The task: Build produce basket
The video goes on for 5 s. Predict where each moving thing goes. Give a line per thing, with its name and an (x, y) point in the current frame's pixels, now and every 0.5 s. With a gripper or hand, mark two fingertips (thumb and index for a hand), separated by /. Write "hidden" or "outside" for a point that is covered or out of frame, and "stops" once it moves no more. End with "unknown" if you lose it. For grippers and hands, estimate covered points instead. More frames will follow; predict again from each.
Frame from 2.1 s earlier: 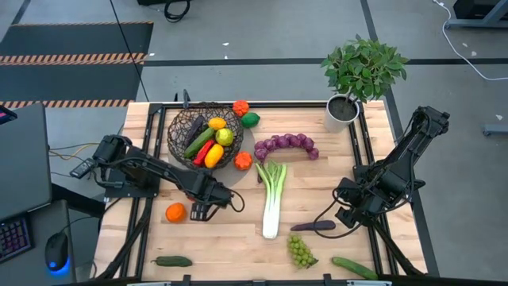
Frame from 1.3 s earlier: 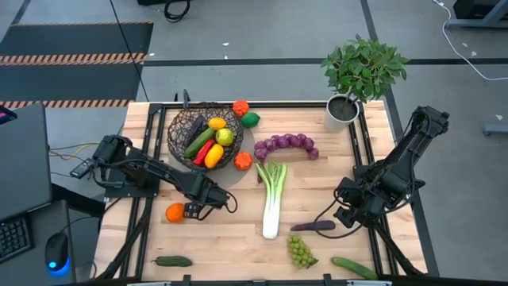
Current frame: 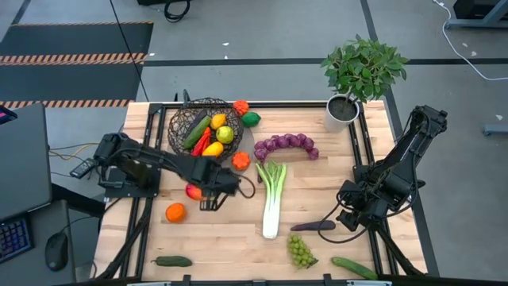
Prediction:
red-orange mango: (197, 192) (197, 192) (196, 194) (195, 195) (195, 190) (201, 161) (205, 132) (214, 120) (221, 117) (225, 116) (228, 114)
robot's left gripper: (214, 182)/(214, 187) (203, 185)/(201, 196) (196, 184)/(192, 202) (198, 186)/(195, 202) (197, 184)/(195, 199) (219, 150)/(221, 167) (205, 114)/(210, 130) (216, 107)/(225, 121) (216, 111)/(223, 126) (225, 107)/(233, 121) (230, 103)/(239, 117)

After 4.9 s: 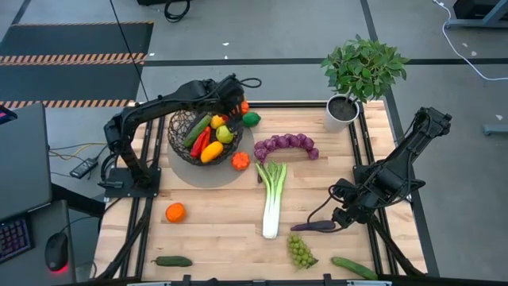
red-orange mango: (229, 114) (222, 118) (212, 126) (209, 130) (209, 131) hidden hidden (210, 131) stops
robot's left gripper: (230, 103)/(238, 117) (219, 111)/(227, 125) (205, 117)/(215, 131) (205, 115)/(216, 132) (205, 128)/(217, 144) (203, 141)/(216, 158) (201, 152)/(218, 167) (198, 168)/(213, 186) (189, 169)/(201, 190) (194, 174)/(192, 200) (165, 185)/(173, 208)
robot's right gripper: (333, 220)/(343, 208) (333, 220)/(343, 208) (334, 221)/(343, 208) (336, 223)/(345, 210) (337, 221)/(345, 208) (337, 222)/(345, 208) (339, 224)/(347, 210) (343, 226)/(349, 211) (341, 224)/(348, 209) (334, 216)/(343, 204) (336, 219)/(344, 206)

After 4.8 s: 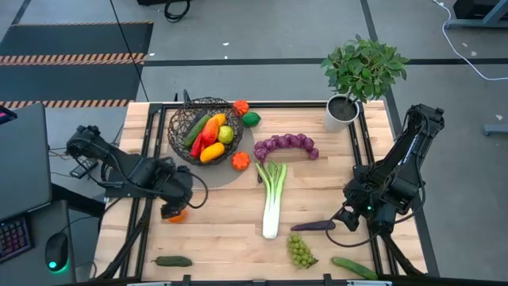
robot's left gripper: (174, 179)/(178, 203) (162, 199)/(172, 219) (161, 204)/(169, 225) (157, 204)/(173, 218) (157, 206)/(176, 215) (159, 204)/(179, 212) (159, 195)/(180, 201) (159, 192)/(180, 199) (160, 191)/(180, 201) (159, 195)/(178, 206) (165, 206)/(181, 220)

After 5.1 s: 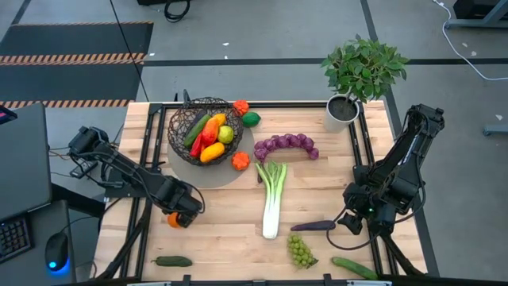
orange: (177, 218) (175, 218) hidden (187, 222) (194, 218) hidden (221, 139) (225, 144) stops
robot's left gripper: (165, 208)/(182, 221) (167, 210)/(180, 226) (172, 219)/(185, 235) (180, 218)/(192, 232) (186, 213)/(199, 225) (208, 202)/(220, 213) (214, 144)/(227, 157) (208, 127)/(220, 142) (213, 112)/(223, 127) (212, 93)/(224, 107) (227, 117)/(237, 129)
robot's right gripper: (338, 222)/(346, 208) (339, 223)/(347, 209) (340, 223)/(347, 210) (340, 223)/(347, 209) (339, 223)/(347, 209) (340, 223)/(347, 209) (336, 219)/(344, 207) (329, 211)/(338, 201) (298, 179)/(309, 170) (279, 171)/(290, 163) (300, 190)/(308, 180)

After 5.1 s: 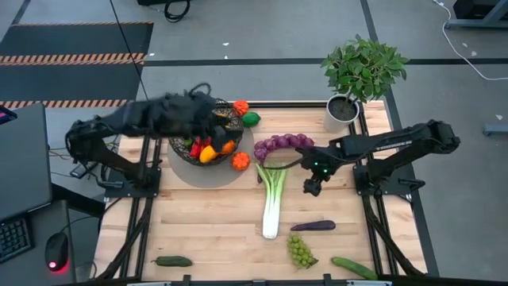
slender purple eggplant: (314, 226) (314, 226) (314, 226) (315, 226) (316, 226) (307, 218) (274, 193) (234, 154) (226, 141) (221, 133) (219, 131)
robot's left gripper: (232, 122)/(244, 133) (260, 165)/(276, 172) (263, 184)/(279, 190) (264, 182)/(279, 187) (265, 177)/(281, 182) (269, 175)/(283, 185) (250, 125)/(264, 136) (222, 101)/(234, 111) (214, 99)/(225, 111) (212, 106)/(223, 119) (208, 107)/(220, 117)
robot's right gripper: (304, 192)/(311, 180) (320, 212)/(319, 195) (327, 232)/(322, 215) (327, 230)/(324, 213) (324, 230)/(322, 216) (320, 224)/(320, 218) (283, 198)/(283, 191) (234, 155)/(236, 150) (220, 141)/(225, 134) (237, 122)/(247, 110) (249, 113)/(257, 100)

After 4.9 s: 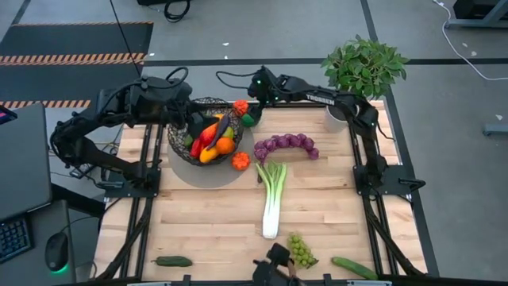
dark green lime: (250, 120) (250, 120) (250, 120) (250, 120) (250, 118) (251, 112) (251, 107) (246, 112) (240, 120) (233, 129) (232, 130)
human hand: (277, 273)/(291, 262) (276, 270)/(285, 258) (277, 270)/(284, 258) (278, 273)/(286, 262) (278, 275)/(287, 265) (279, 278)/(289, 270) (280, 281)/(291, 275) (278, 279)/(290, 271) (275, 276)/(289, 265) (273, 273)/(288, 259) (258, 278)/(275, 266)
robot's left gripper: (208, 108)/(220, 120) (205, 99)/(218, 107) (203, 95)/(217, 101) (202, 94)/(216, 98) (202, 94)/(216, 98) (202, 94)/(216, 98) (197, 98)/(212, 103) stops
robot's right gripper: (248, 111)/(257, 99) (249, 121)/(252, 107) (251, 124)/(255, 110) (255, 130)/(259, 117) (252, 129)/(256, 117) (254, 127)/(257, 120) (257, 114)/(260, 107) (240, 124)/(243, 116) (240, 126)/(245, 110) (247, 91)/(259, 82) (238, 97)/(250, 93)

